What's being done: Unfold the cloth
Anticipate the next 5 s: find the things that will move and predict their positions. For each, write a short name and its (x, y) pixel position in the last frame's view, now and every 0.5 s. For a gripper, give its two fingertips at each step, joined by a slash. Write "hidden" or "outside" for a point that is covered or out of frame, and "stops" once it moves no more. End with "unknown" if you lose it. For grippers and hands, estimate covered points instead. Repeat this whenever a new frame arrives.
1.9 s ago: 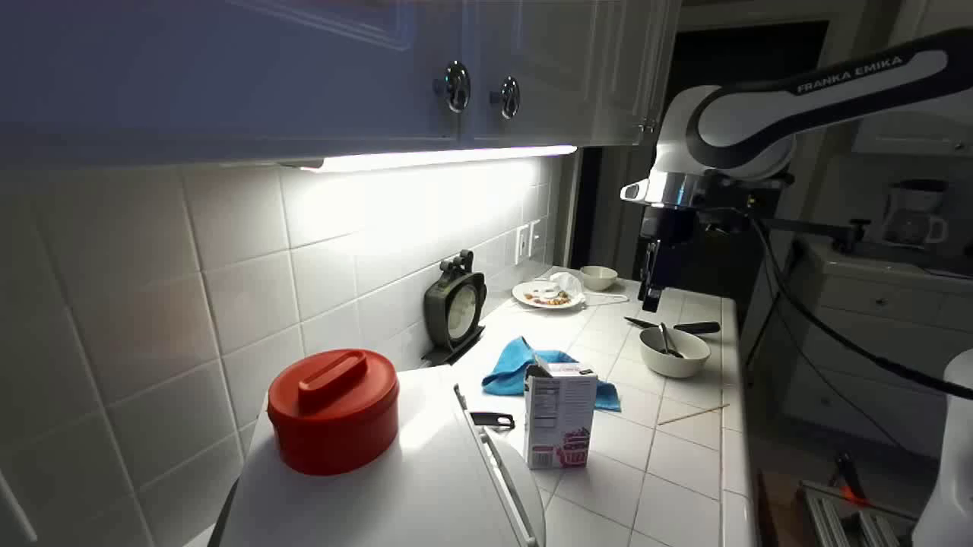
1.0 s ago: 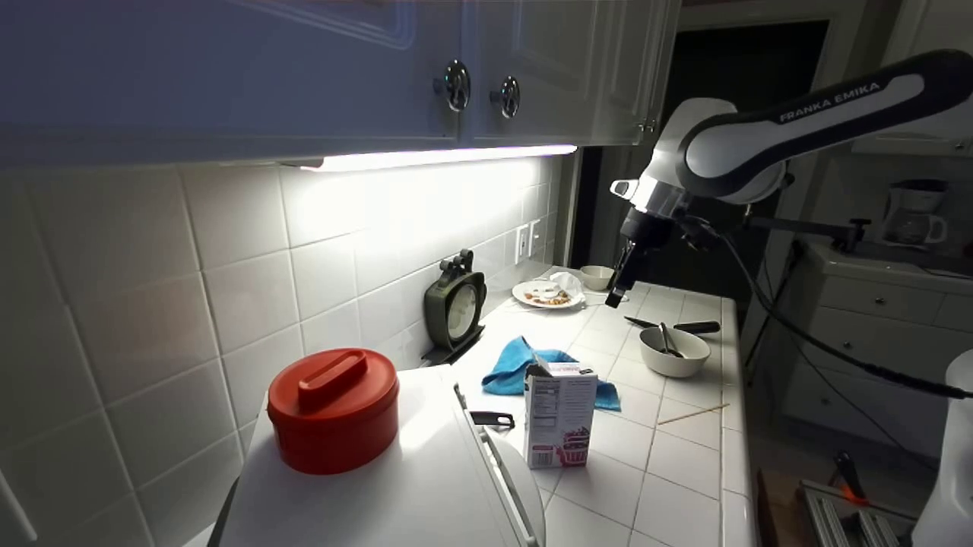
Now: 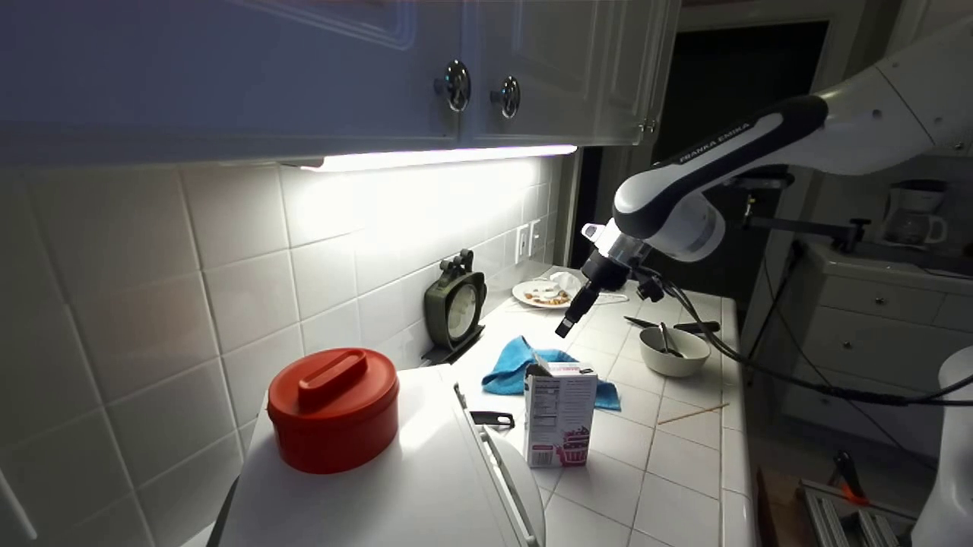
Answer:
gripper: (569, 326)/(561, 336) (557, 346)/(546, 354) (543, 355)/(537, 357) (532, 354)/(532, 354) (526, 353)/(526, 353) (525, 360)/(525, 360) (529, 379)/(530, 380) (547, 358)/(553, 369) (556, 344)/(557, 355) (544, 352)/(531, 351) (542, 356)/(526, 353)

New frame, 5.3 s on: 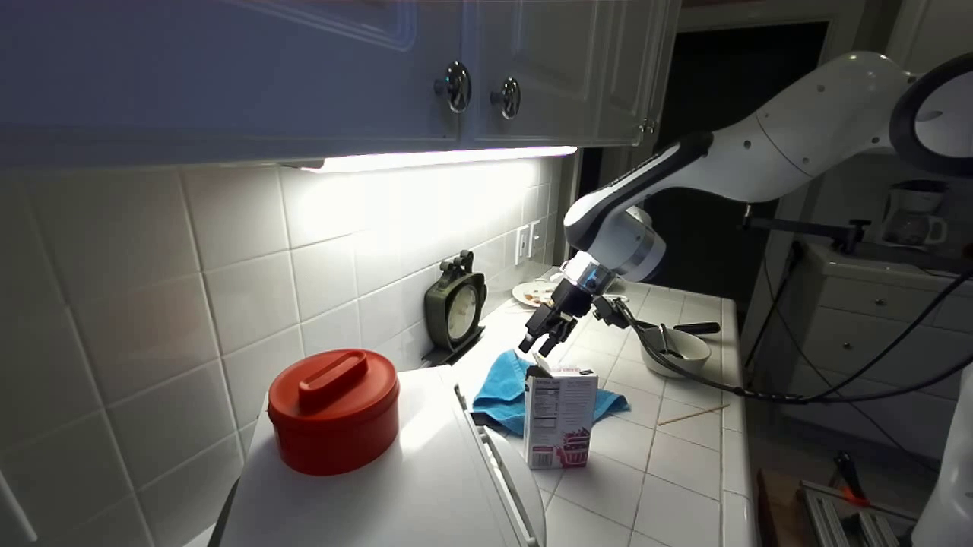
gripper: (543, 355)/(525, 352) (530, 364)/(508, 356) (515, 374)/(493, 362) (517, 375)/(492, 360) (522, 373)/(495, 358) (527, 378)/(499, 364) (524, 378)/(498, 366) (519, 380)/(496, 369) (508, 380)/(500, 377) (495, 361)/(494, 360) (473, 353)/(473, 352)

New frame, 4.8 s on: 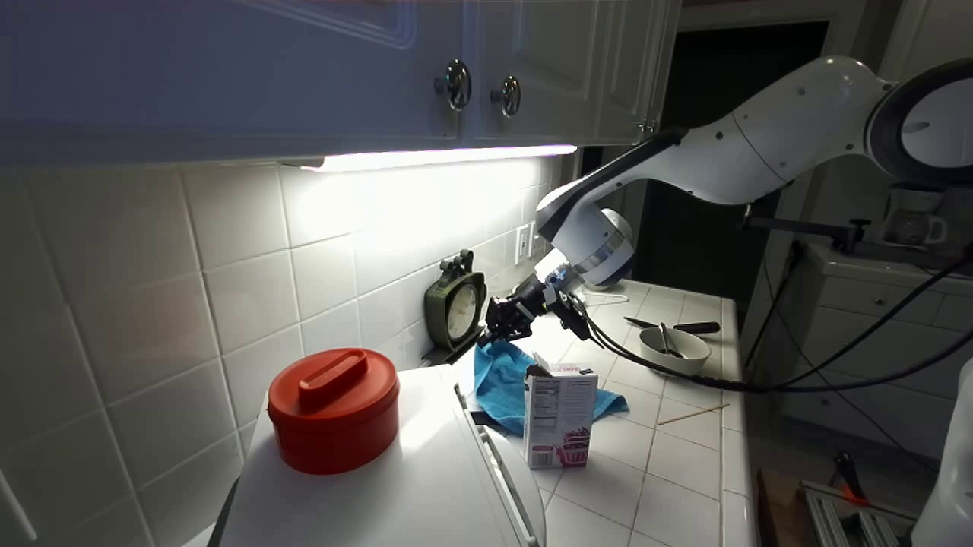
gripper: (483, 348)/(482, 348) (464, 367)/(461, 365) (464, 370)/(451, 358) (462, 343)/(451, 325) (491, 351)/(474, 340) (527, 351)/(508, 346) (558, 357)/(540, 361) (564, 349)/(549, 359) (560, 354)/(549, 366) (553, 364)/(548, 369) (554, 364)/(547, 371)

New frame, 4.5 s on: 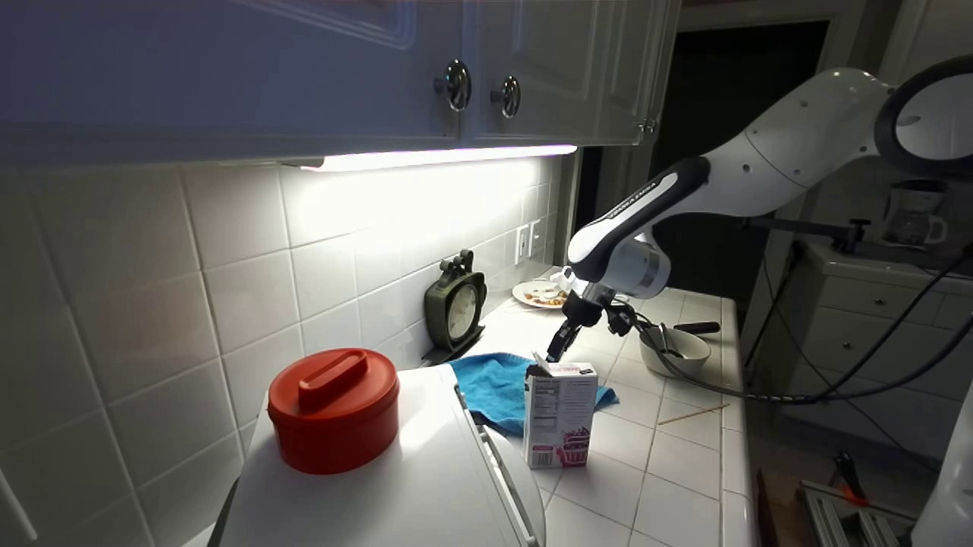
blue cloth: (523, 389) (523, 389) (523, 389) (523, 389) (527, 384) (534, 371) (532, 359) stops
gripper: (554, 363)/(548, 369) (554, 364)/(548, 371) (548, 368)/(544, 372) (545, 370)/(542, 373) (546, 368)/(546, 369) (558, 345)/(558, 346) (547, 326)/(548, 327) (545, 299)/(546, 301) (537, 301)/(540, 308) (536, 298)/(541, 321) (547, 304)/(548, 327)

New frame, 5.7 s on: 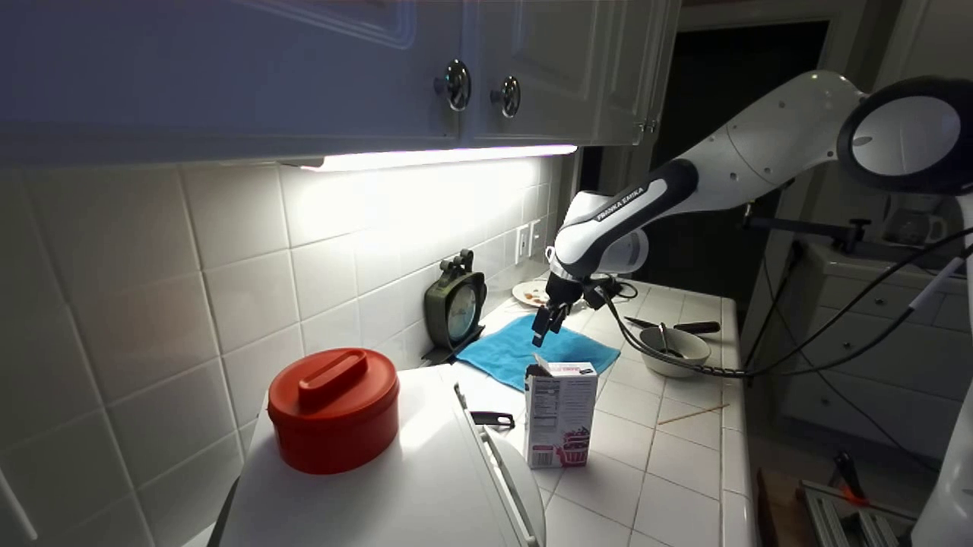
blue cloth: (535, 356) (535, 356) (535, 356) (535, 356) (536, 356) (537, 357) (540, 367) (549, 384) (563, 391) stops
gripper: (555, 332)/(538, 345) (545, 344)/(521, 347) (529, 340)/(503, 338) (531, 344)/(509, 349) (542, 346)/(524, 357) (541, 348)/(526, 363) (542, 360)/(528, 375) (546, 377)/(536, 395) (563, 380)/(555, 403) (563, 372)/(553, 394) (565, 346)/(550, 366)

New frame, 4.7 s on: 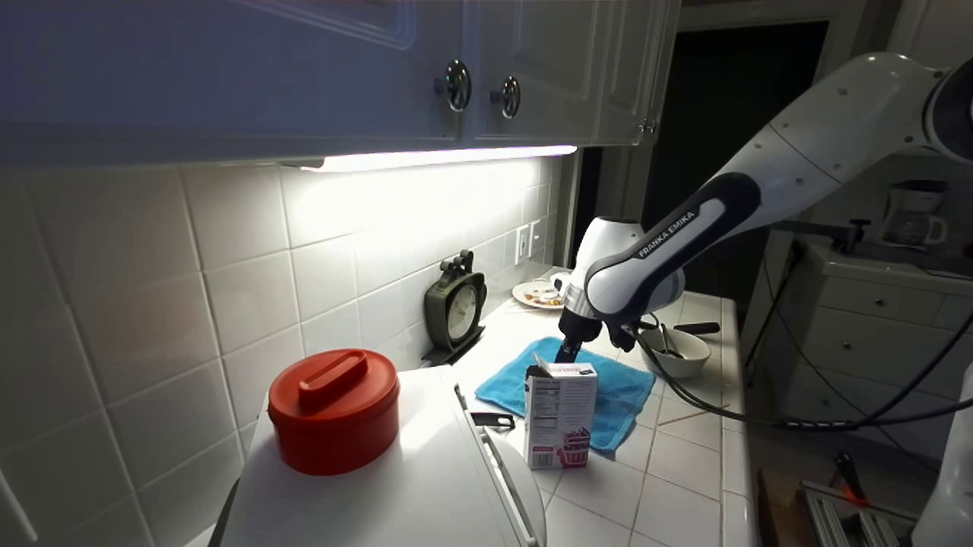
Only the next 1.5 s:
gripper: (565, 367)/(554, 389) (564, 331)/(545, 350) (592, 313)/(574, 328) (636, 286)/(621, 297)

